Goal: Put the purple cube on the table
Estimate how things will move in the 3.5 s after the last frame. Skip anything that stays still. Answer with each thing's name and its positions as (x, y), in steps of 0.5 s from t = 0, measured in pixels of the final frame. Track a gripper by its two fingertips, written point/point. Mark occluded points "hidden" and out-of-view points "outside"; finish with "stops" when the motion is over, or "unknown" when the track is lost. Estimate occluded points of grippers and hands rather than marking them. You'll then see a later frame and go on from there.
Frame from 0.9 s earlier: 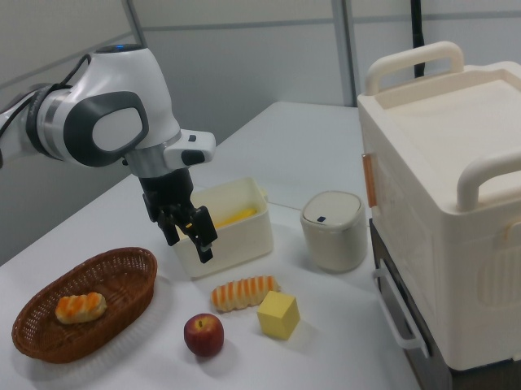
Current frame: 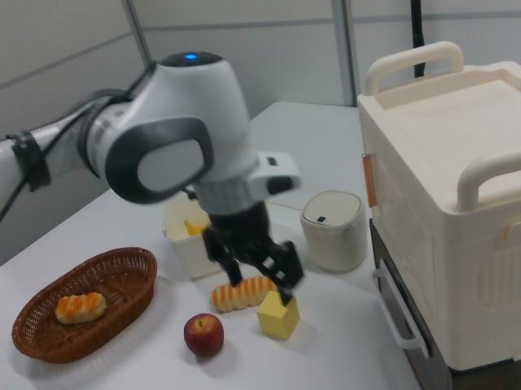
purple cube: hidden hidden hidden hidden hidden hidden (319, 360) (282, 340)
gripper: (285, 300)/(239, 283) outside outside outside outside outside (332, 358)/(304, 343) (283, 303)/(249, 286)

